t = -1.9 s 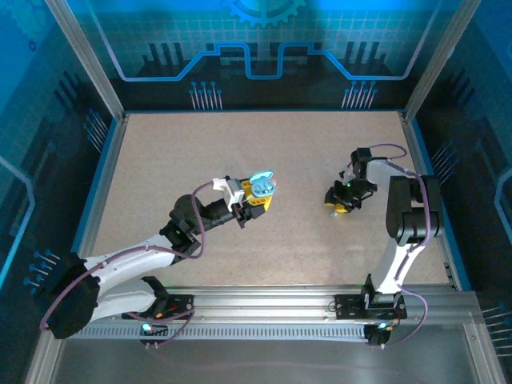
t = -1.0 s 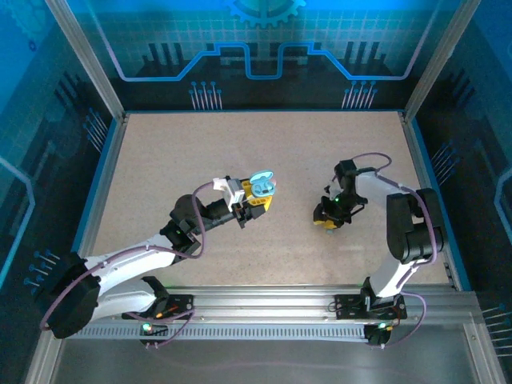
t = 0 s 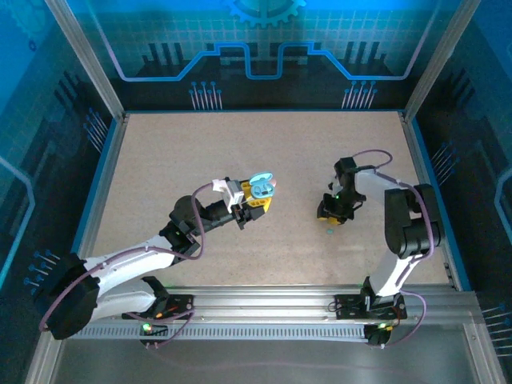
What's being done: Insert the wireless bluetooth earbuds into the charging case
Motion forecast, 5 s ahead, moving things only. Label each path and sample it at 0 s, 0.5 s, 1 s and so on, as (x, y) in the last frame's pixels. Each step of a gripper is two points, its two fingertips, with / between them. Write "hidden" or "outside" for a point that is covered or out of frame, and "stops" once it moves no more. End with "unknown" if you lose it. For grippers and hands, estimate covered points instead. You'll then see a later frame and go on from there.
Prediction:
light blue earbud: (330, 231) (330, 231) (329, 234) (329, 235) (330, 236) (330, 236) (329, 236) (329, 236) (328, 235) (325, 231) (303, 203)
robot's right gripper: (321, 220)/(329, 222) (323, 225)/(332, 228) (323, 227)/(331, 230) (324, 237)/(332, 240) (325, 231)/(336, 234) (325, 235)/(332, 236) (324, 233)/(331, 234) (323, 234)/(330, 235) (324, 235)/(330, 235) (325, 235)/(329, 235) (300, 186)/(303, 188)

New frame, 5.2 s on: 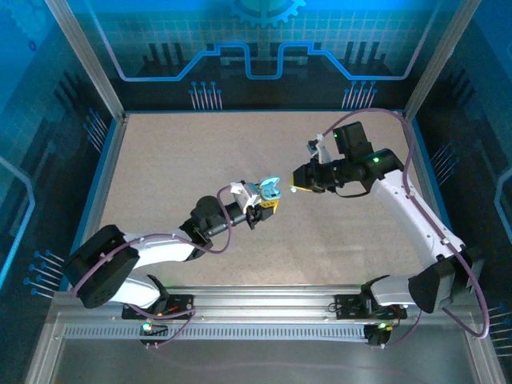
light blue earbud: (293, 189) (276, 192) (273, 192) (273, 191) (274, 192) (273, 192) (273, 191) (272, 191) (273, 191) (274, 190) hidden
robot's right gripper: (291, 183)/(294, 185) (274, 187)/(276, 188) (270, 185)/(273, 186) (269, 186)/(273, 187) (270, 187)/(275, 188) (271, 188)/(275, 189) (269, 187)/(273, 188) (268, 186)/(275, 188) (281, 172)/(288, 173) (277, 164)/(287, 166) (282, 180)/(291, 184)

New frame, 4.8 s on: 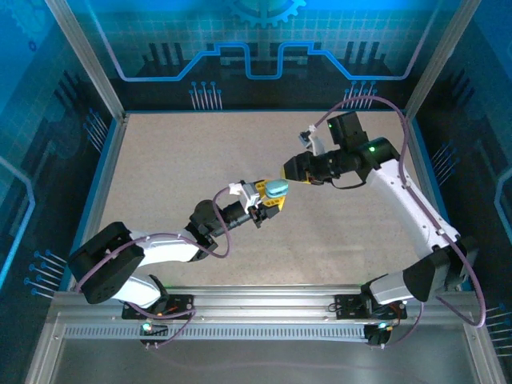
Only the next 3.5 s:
light blue charging case: (277, 188) (278, 188) (286, 185) (290, 188) (279, 208) (273, 213) stops
robot's left gripper: (277, 185)/(283, 195) (280, 184)/(285, 194) (279, 182)/(287, 196) (263, 184)/(277, 203) (234, 180)/(254, 195) (227, 184)/(248, 197) (194, 177)/(223, 184) (157, 190)/(185, 188)
robot's right gripper: (282, 176)/(291, 178) (279, 183)/(284, 188) (282, 184)/(283, 186) (297, 184)/(299, 186) (281, 206)/(284, 208) (274, 207)/(282, 212) (311, 175)/(335, 178) (331, 190)/(356, 187)

